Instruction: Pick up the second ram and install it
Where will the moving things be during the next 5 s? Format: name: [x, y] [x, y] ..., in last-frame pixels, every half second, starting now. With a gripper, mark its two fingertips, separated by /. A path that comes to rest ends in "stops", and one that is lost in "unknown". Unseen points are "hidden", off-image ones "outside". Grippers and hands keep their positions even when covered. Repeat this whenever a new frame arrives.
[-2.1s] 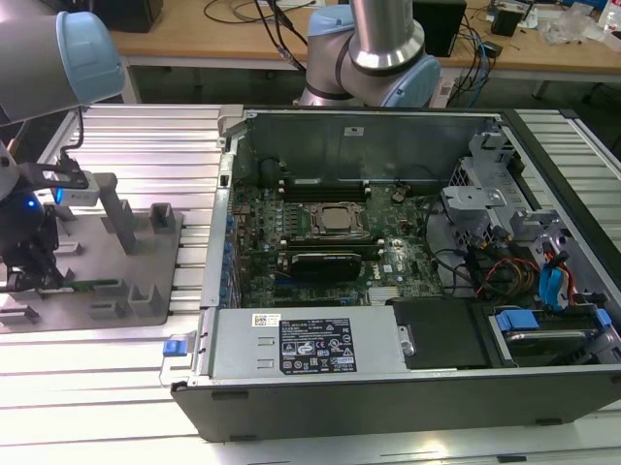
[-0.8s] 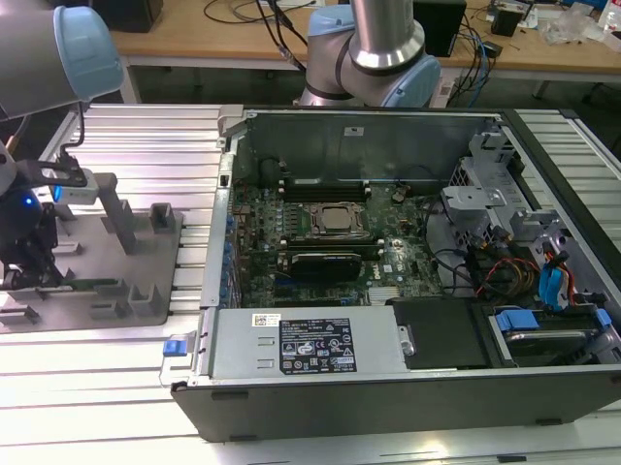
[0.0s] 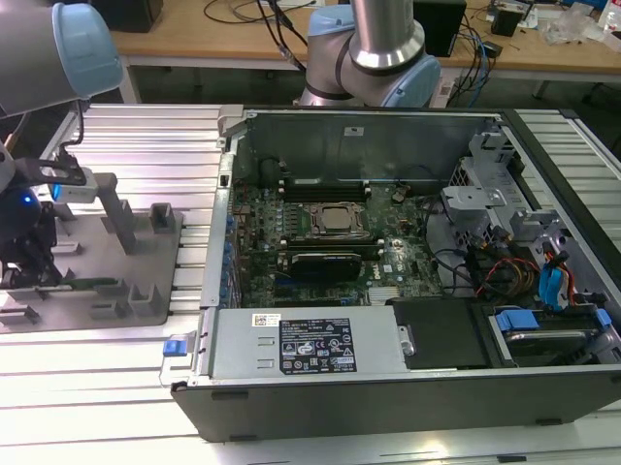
green RAM stick: [59, 285] [51, 274] [43, 262] [35, 251] [26, 237] [12, 220] [3, 205] [1, 185] [0, 174] [0, 170] [0, 166]
gripper: [58, 298]/[58, 298] [53, 292]/[53, 292] [44, 282]/[44, 282] [35, 271]/[35, 271] [22, 255]/[22, 255] [5, 232]/[5, 232] outside outside outside stops

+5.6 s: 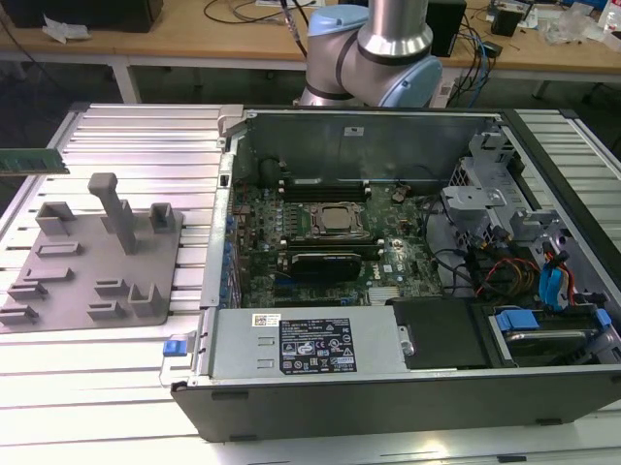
green RAM stick: [0, 162] [15, 162] [30, 162] [45, 163] [60, 163] [85, 163] [110, 164] [134, 164] [159, 165] [190, 166] [222, 167]
gripper: outside [10, 182]/[10, 182] [25, 182]/[25, 182] [39, 182]/[39, 182] [61, 181]/[61, 181] [82, 181]/[82, 181] [102, 181]/[102, 181] [134, 181]/[134, 181] [157, 181]/[157, 181] [189, 181]/[189, 181] [218, 181]/[218, 181]

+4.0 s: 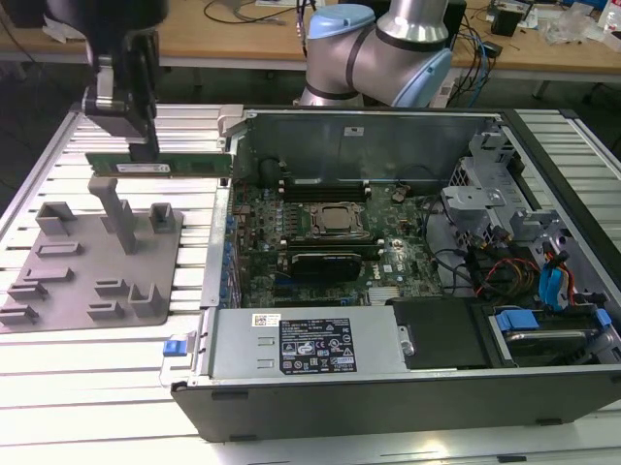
green RAM stick: [159, 165] [190, 166] [222, 167] [253, 168] [281, 170] [308, 172] [315, 174] [317, 176] [319, 177] [319, 183] [319, 191]
gripper: [157, 181]/[157, 181] [189, 181]/[189, 181] [218, 181]/[218, 181] [247, 182]/[247, 182] [280, 182]/[280, 182] [299, 184]/[299, 184] [308, 188]/[308, 188] [308, 188]/[308, 188] [308, 187]/[308, 187] [308, 193]/[308, 193] [308, 201]/[308, 201]

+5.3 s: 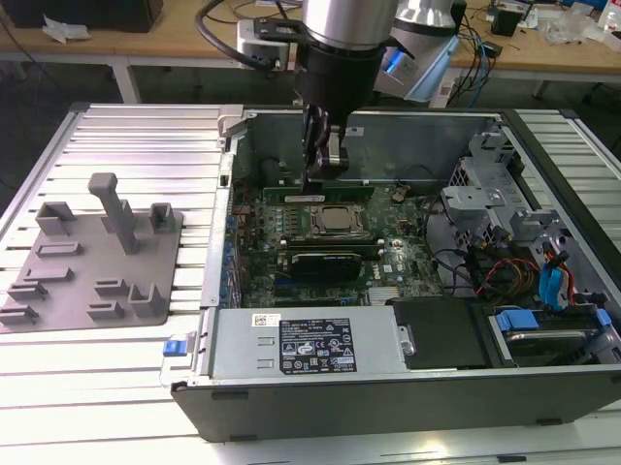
green RAM stick: [318, 196] [325, 199] [329, 202] [329, 206] [330, 209] [331, 211] [332, 212] [333, 214] [334, 215] stops
gripper: [308, 207]/[308, 207] [319, 213]/[319, 213] [319, 210]/[319, 210] [318, 215]/[318, 215] [319, 218]/[319, 218] [319, 218]/[319, 218] [319, 219]/[319, 219] [322, 222]/[322, 222] [323, 224]/[323, 224] stops

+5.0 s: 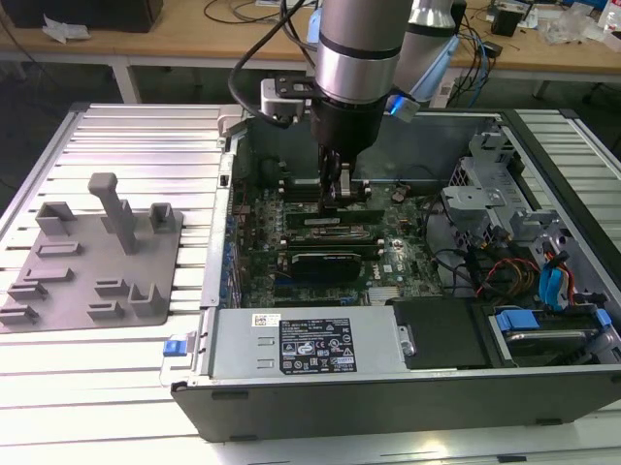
green RAM stick: [334, 219] [335, 221] [335, 225] [335, 228] [334, 230] [334, 232] [334, 234] stops
gripper: [324, 228]/[324, 228] [325, 230]/[325, 230] [324, 234]/[324, 234] [323, 235]/[323, 235] [322, 237]/[322, 237] [323, 240]/[323, 240] stops

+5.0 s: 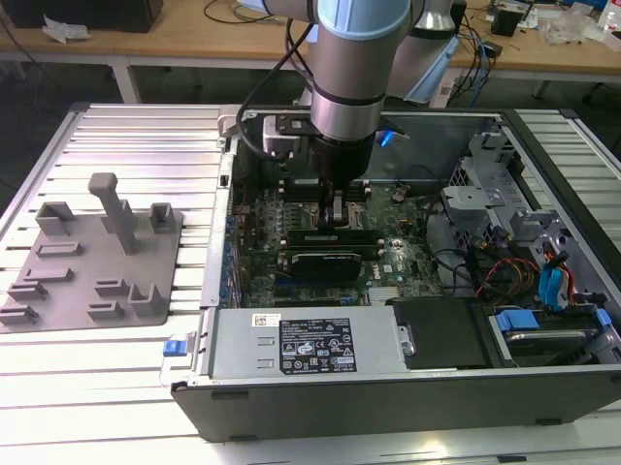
gripper: [323, 244]/[323, 244] [324, 244]/[324, 244] [324, 244]/[324, 244] [324, 245]/[324, 245] [323, 247]/[323, 247] [323, 248]/[323, 248] [323, 248]/[323, 248] [323, 246]/[323, 249] [324, 239]/[324, 243] [326, 233]/[327, 236] [334, 233]/[335, 237]

